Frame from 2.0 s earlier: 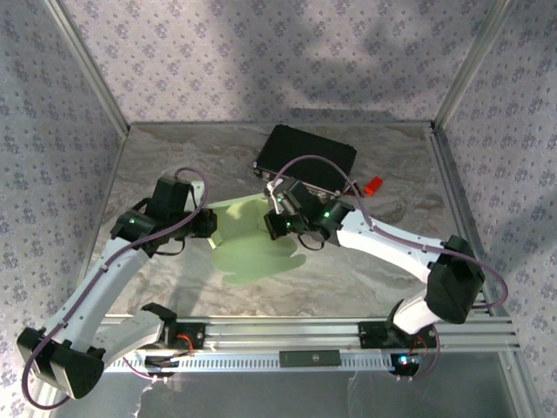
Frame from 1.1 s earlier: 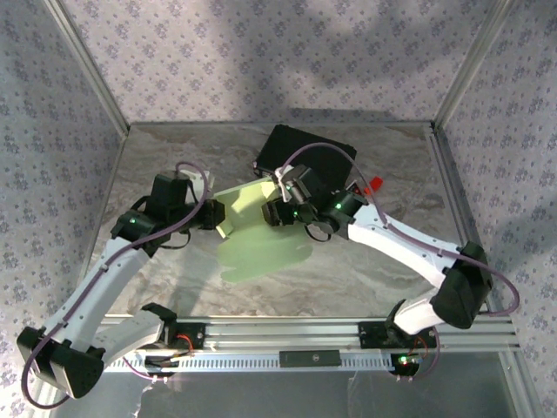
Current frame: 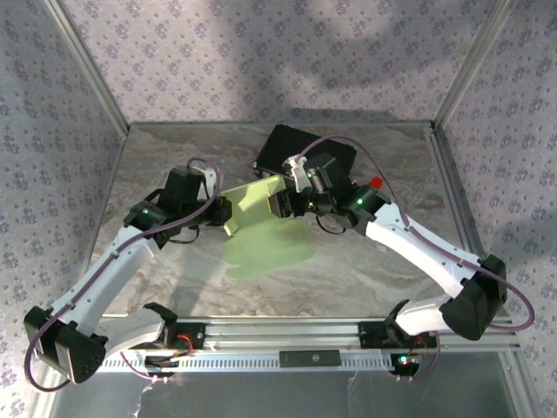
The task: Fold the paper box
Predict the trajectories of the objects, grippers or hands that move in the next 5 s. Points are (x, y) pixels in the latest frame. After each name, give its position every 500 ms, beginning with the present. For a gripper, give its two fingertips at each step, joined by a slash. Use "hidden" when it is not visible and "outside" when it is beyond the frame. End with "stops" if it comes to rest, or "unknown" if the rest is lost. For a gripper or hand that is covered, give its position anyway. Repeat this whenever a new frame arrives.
light green paper box: (262, 229) (263, 229) (261, 231) (262, 230) (263, 228) (268, 230) (271, 232) stops
robot's right gripper: (271, 201)/(287, 195) (271, 204)/(287, 198) (269, 205)/(285, 199) (270, 200)/(285, 196) (272, 198)/(283, 194) (281, 195)/(284, 194) (278, 195)/(288, 192) (277, 187)/(295, 182) (280, 198)/(297, 194) (288, 195)/(298, 193) (290, 202)/(297, 200)

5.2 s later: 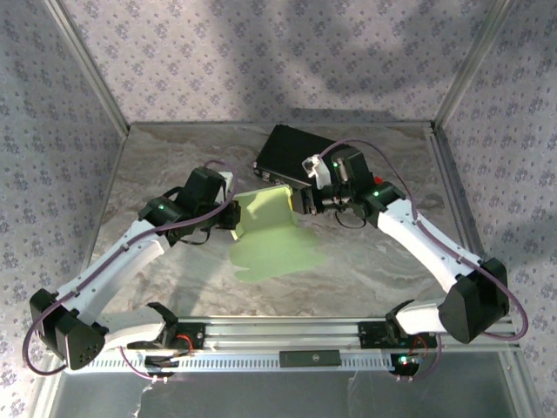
robot's right gripper: (289, 203)/(295, 201) (287, 202)/(291, 201) (284, 199)/(286, 198) (283, 198)/(289, 196) (288, 192)/(290, 191) (291, 190)/(297, 189) (295, 188)/(298, 187) (280, 191)/(298, 187) (296, 187)/(311, 183) (302, 196)/(308, 194) (297, 197)/(303, 195)

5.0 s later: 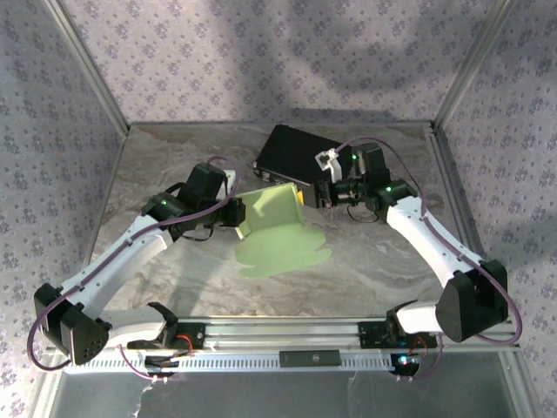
robot's right gripper: (297, 197)/(302, 195) (296, 198)/(301, 196) (292, 197)/(297, 196) (289, 195)/(293, 194) (286, 196)/(289, 195) (281, 197)/(283, 196) (281, 197)/(281, 197) (279, 199)/(292, 194) (290, 198)/(301, 195) (289, 202)/(295, 200) (284, 203)/(286, 202)

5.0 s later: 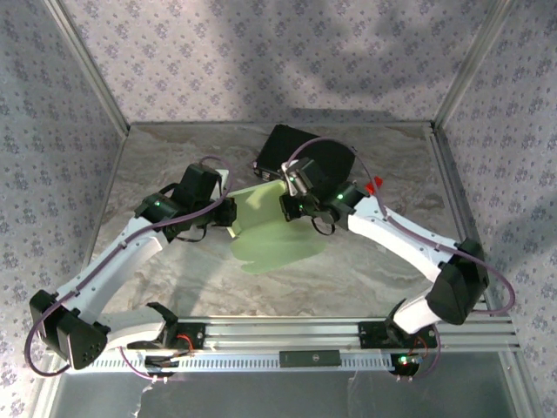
robot's left gripper: (232, 211)/(234, 212) (230, 213)/(232, 213) (227, 209)/(246, 210) (219, 207)/(235, 209) (229, 208)/(236, 209) (236, 206)/(242, 207) (238, 207)/(242, 207) (240, 211)/(244, 212) (240, 212)/(241, 212) (232, 210)/(244, 213) (222, 218)/(232, 221)
robot's right gripper: (284, 203)/(286, 202) (281, 204)/(283, 203) (287, 207)/(289, 206) (299, 204)/(301, 203) (301, 207)/(303, 207) (296, 208)/(298, 208) (296, 208)/(297, 208) (296, 212)/(297, 211) (295, 212)/(297, 212) (294, 211)/(296, 211) (292, 208)/(293, 208)

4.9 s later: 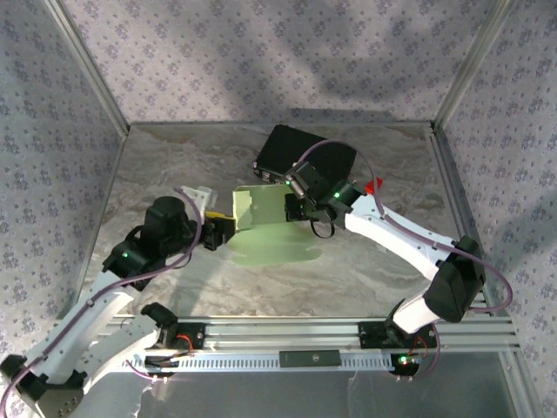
light green paper box: (271, 226) (270, 229) (270, 228) (269, 231) (267, 233) (261, 231) (257, 232) (254, 234) (251, 233) (249, 232) (253, 236)
robot's left gripper: (225, 218)/(236, 221) (229, 220)/(238, 222) (233, 218)/(238, 219) (235, 223)/(235, 223) (231, 221)/(236, 222) (219, 205)/(229, 208) (224, 206)/(224, 206) (224, 205)/(225, 205) (220, 204)/(226, 205) (221, 202)/(223, 202) (212, 199)/(230, 203)
robot's right gripper: (293, 207)/(295, 207) (290, 209)/(292, 209) (290, 208)/(291, 208) (290, 211)/(291, 211) (288, 210)/(290, 210) (283, 210)/(284, 210) (281, 213)/(282, 213) stops

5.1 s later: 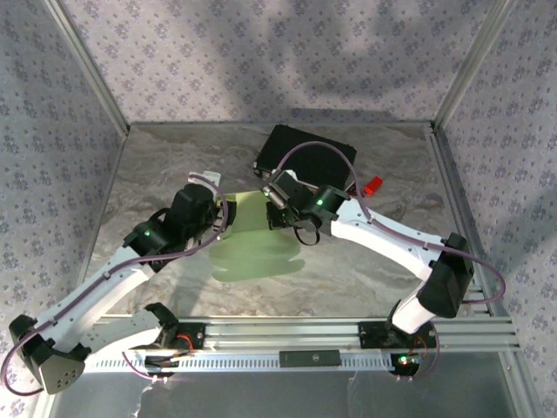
light green paper box: (254, 237) (256, 231) (249, 230) (244, 238) (242, 238) (239, 238) (242, 240) (242, 240) (241, 240) stops
robot's left gripper: (211, 199)/(230, 203) (209, 213)/(223, 215) (220, 222)/(222, 222) (217, 221)/(220, 222) (216, 219)/(218, 219) (215, 217)/(217, 217) (208, 216)/(224, 219) (199, 203)/(216, 204) (207, 206)/(217, 208) (204, 208)/(213, 209) (211, 206)/(213, 206)
robot's right gripper: (277, 213)/(279, 212) (279, 210)/(281, 210) (277, 212)/(279, 212) (274, 215)/(275, 215) (272, 215)/(274, 215) (271, 218)/(273, 217) (272, 218)/(273, 218) (269, 219)/(270, 219) stops

